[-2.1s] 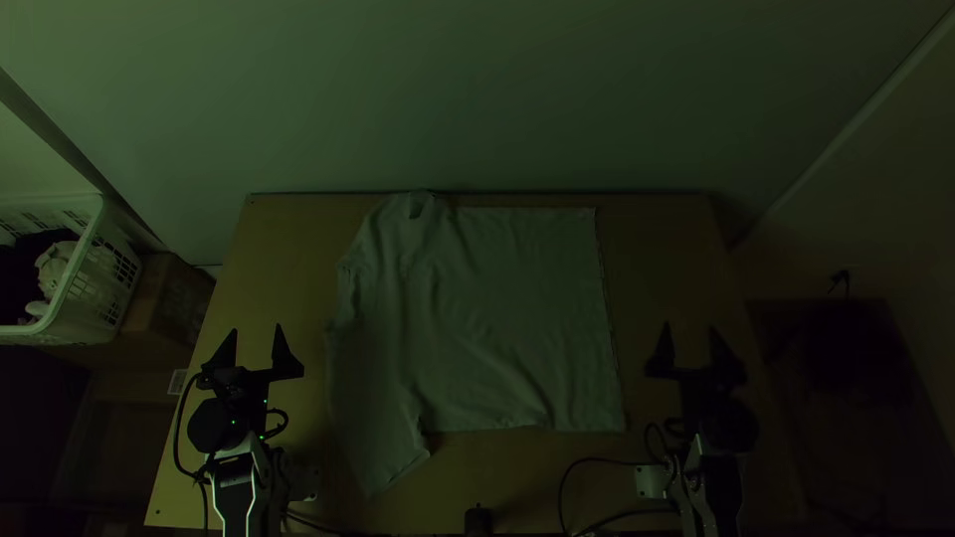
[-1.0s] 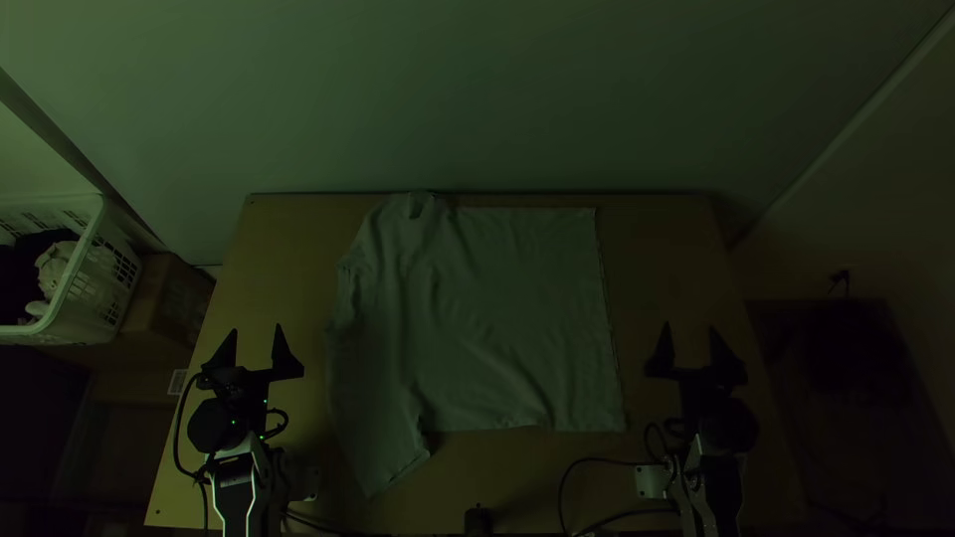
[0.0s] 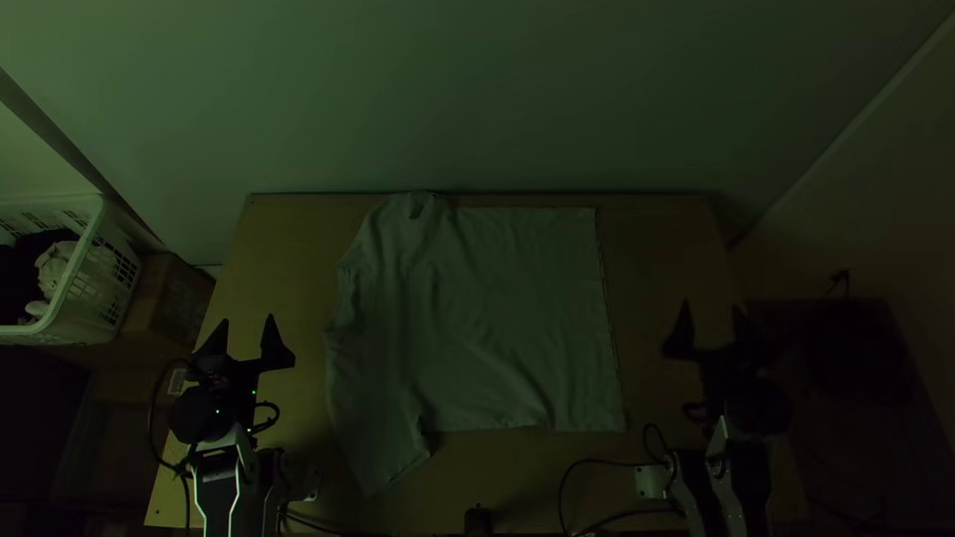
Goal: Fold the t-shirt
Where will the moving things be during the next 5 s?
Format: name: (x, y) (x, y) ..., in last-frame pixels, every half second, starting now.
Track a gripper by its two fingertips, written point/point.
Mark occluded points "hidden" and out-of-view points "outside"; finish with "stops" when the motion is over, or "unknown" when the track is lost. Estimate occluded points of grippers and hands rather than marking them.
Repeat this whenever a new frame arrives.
robot's left gripper: (225, 317)/(275, 311) (212, 253)/(264, 249) (244, 195)/(294, 195) (282, 177)/(324, 175) (321, 186)/(358, 185) (343, 195)/(378, 196) (353, 203)/(386, 206) stops
robot's right gripper: (683, 294)/(734, 299) (687, 234)/(740, 238) (656, 195)/(707, 194) (623, 180)/(667, 178) (601, 182)/(641, 182) (589, 193)/(626, 195) (577, 199)/(613, 202) (576, 202)/(612, 205) (573, 204)/(606, 208) stops

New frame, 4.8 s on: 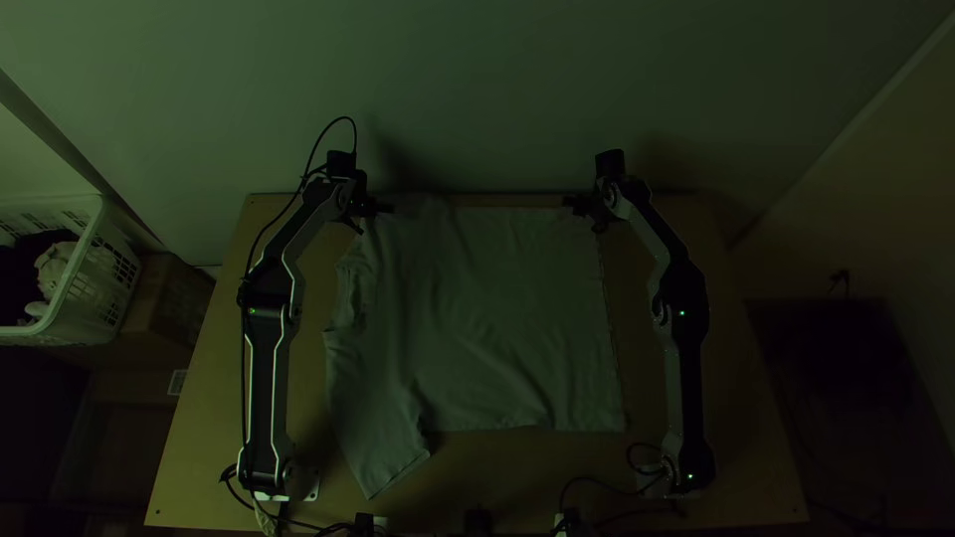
light gray t-shirt: (466, 325) (466, 324) (466, 323) (466, 326) (466, 333) (466, 343) (466, 349) stops
robot's left gripper: (354, 206)/(386, 210) (345, 199)/(379, 202) (336, 196)/(371, 198) (336, 207)/(366, 208) (345, 224)/(345, 224) (342, 245)/(342, 245) (323, 275)/(356, 277) (322, 301)/(360, 303) (304, 292)/(345, 294) (278, 330)/(323, 330) (279, 391)/(326, 391)
robot's right gripper: (570, 207)/(602, 213) (570, 204)/(602, 210) (573, 196)/(607, 200) (577, 204)/(612, 207) (580, 218)/(616, 219) (585, 238)/(624, 238) (590, 266)/(629, 265) (592, 291)/(629, 290) (611, 265)/(654, 267) (625, 302)/(671, 304) (621, 341)/(668, 342)

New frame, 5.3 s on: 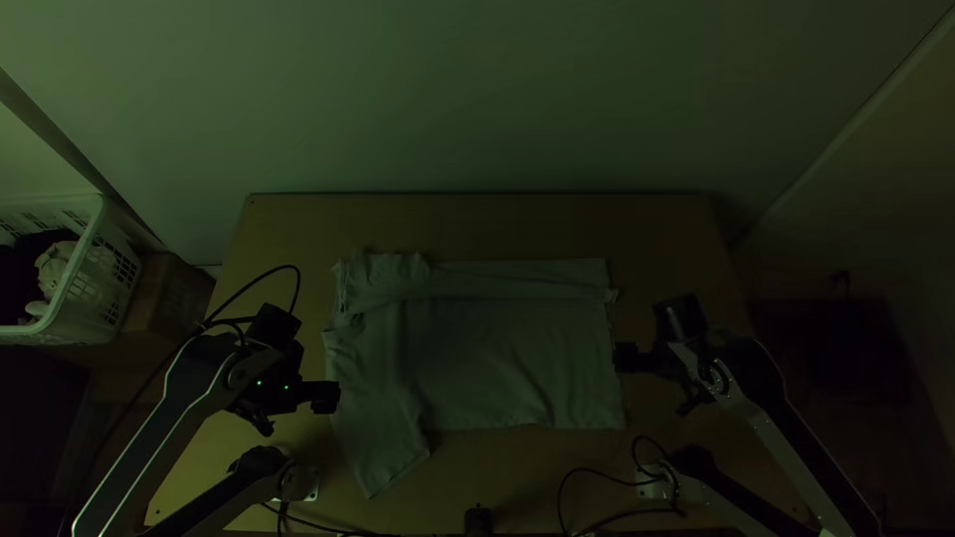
light gray t-shirt: (466, 352) (466, 352) (466, 352) (466, 352) (466, 351) (466, 349) (466, 348) (466, 333) (467, 318) (467, 303) (467, 296)
robot's left gripper: (290, 409)/(337, 408) (306, 428)/(351, 430) (319, 434)/(361, 442) (321, 433)/(363, 442) (323, 432)/(364, 443) (324, 426)/(365, 436) (323, 416)/(365, 423) (315, 383)/(358, 386) (309, 344)/(352, 345) (307, 305)/(342, 303) (330, 282)/(330, 282)
robot's right gripper: (617, 353)/(663, 355) (612, 367)/(656, 372) (606, 390)/(649, 393) (601, 406)/(644, 407) (600, 413)/(642, 413) (595, 426)/(637, 424) (590, 415)/(631, 412) (596, 380)/(638, 380) (597, 340)/(639, 341) (591, 300)/(631, 303) (585, 273)/(622, 278)

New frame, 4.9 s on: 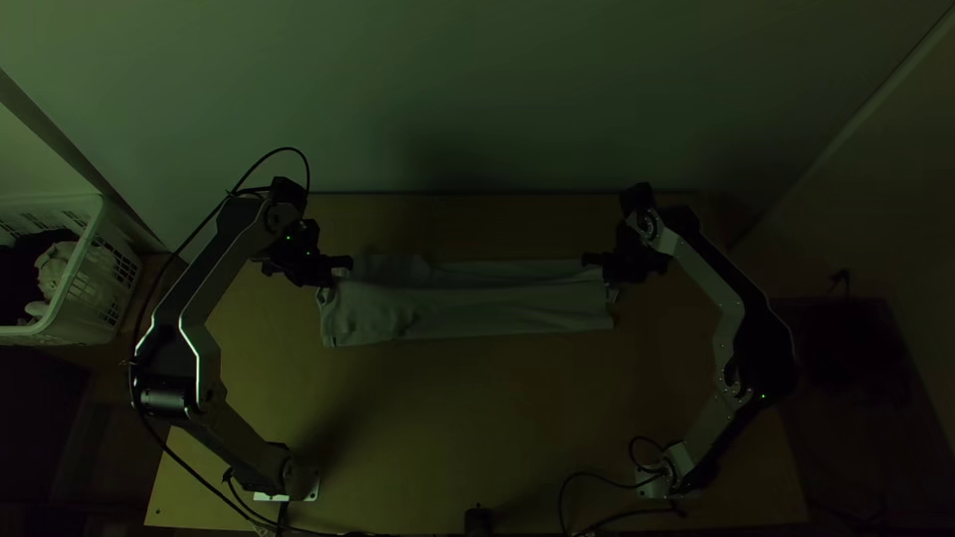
light gray t-shirt: (467, 297) (469, 294) (469, 294) (469, 294) (469, 294) (469, 294) (470, 294) (474, 294) (446, 293) (406, 294) (366, 295)
robot's left gripper: (312, 286)/(346, 284) (336, 272)/(336, 272) (320, 270)/(357, 265) (307, 269)/(334, 256) (306, 313)/(327, 301) (320, 315)/(337, 305) (350, 308)/(368, 298) (375, 304)/(401, 297) (339, 296)/(369, 288) (257, 304)/(290, 293) (233, 288)/(277, 286)
robot's right gripper: (586, 276)/(624, 281) (581, 262)/(617, 267) (589, 246)/(626, 252) (613, 213)/(652, 224) (611, 224)/(651, 234) (603, 239)/(643, 248) (602, 239)/(643, 248) (604, 242)/(645, 251) (605, 245)/(645, 254) (618, 239)/(658, 249) (629, 243)/(670, 255)

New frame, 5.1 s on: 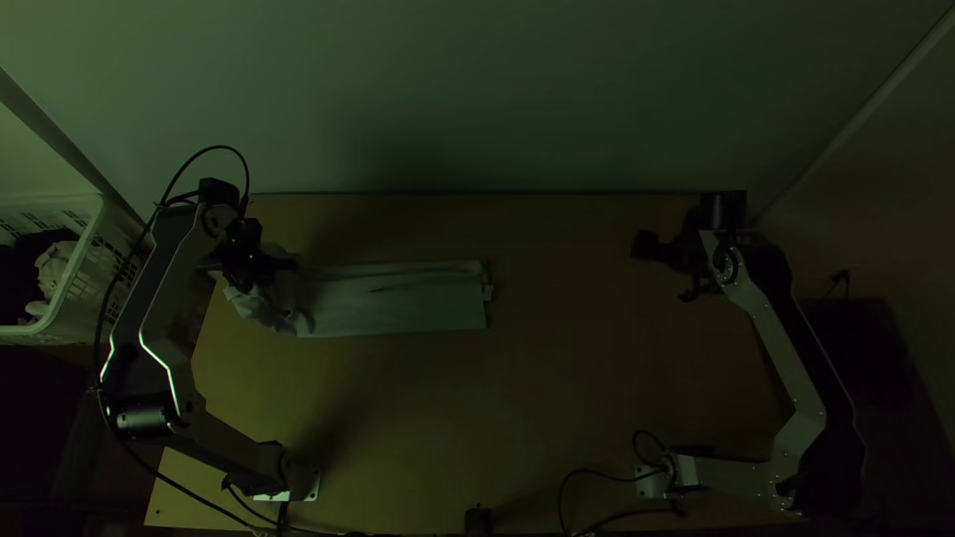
light gray t-shirt: (358, 295) (386, 295) (409, 295) (420, 294) stops
robot's left gripper: (246, 282)/(290, 283) (307, 253)/(352, 261) (371, 262)/(412, 275) (435, 276)/(470, 294) (468, 269)/(503, 289) (408, 191)/(452, 205) (269, 164)/(324, 164) (184, 200)/(244, 190) (186, 291)/(244, 285) (198, 320)/(254, 313) (245, 326)/(293, 321)
robot's right gripper: (632, 242)/(674, 254) (647, 246)/(689, 259) (654, 255)/(696, 269) (651, 271)/(693, 284) (649, 281)/(690, 293) (667, 231)/(714, 239) (693, 194)/(751, 195) (727, 235)/(796, 232) (721, 298)/(793, 295) (704, 314)/(769, 314) (668, 319)/(719, 320)

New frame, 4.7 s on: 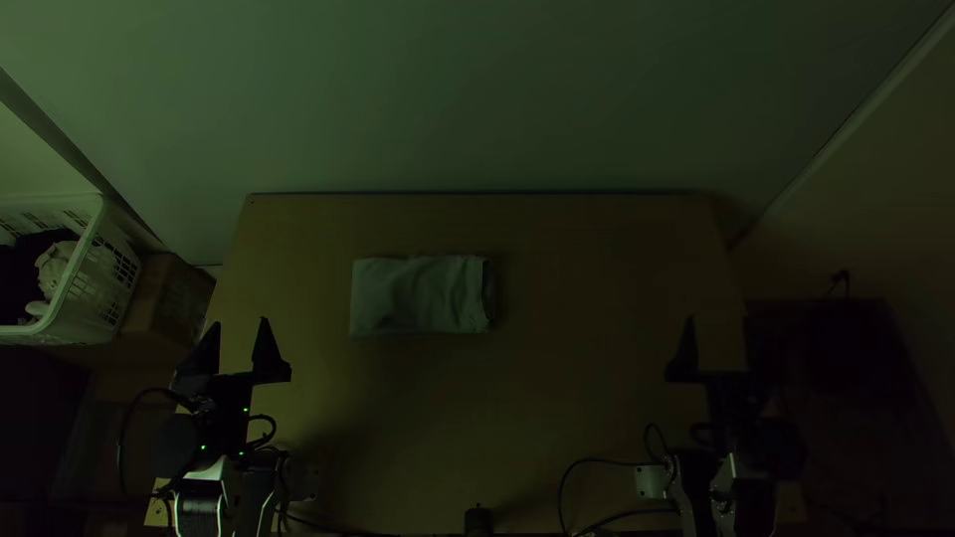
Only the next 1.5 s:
robot's left gripper: (220, 318)/(273, 313) (255, 333)/(301, 328) stops
robot's right gripper: (686, 314)/(743, 314) (663, 323)/(712, 325) stops

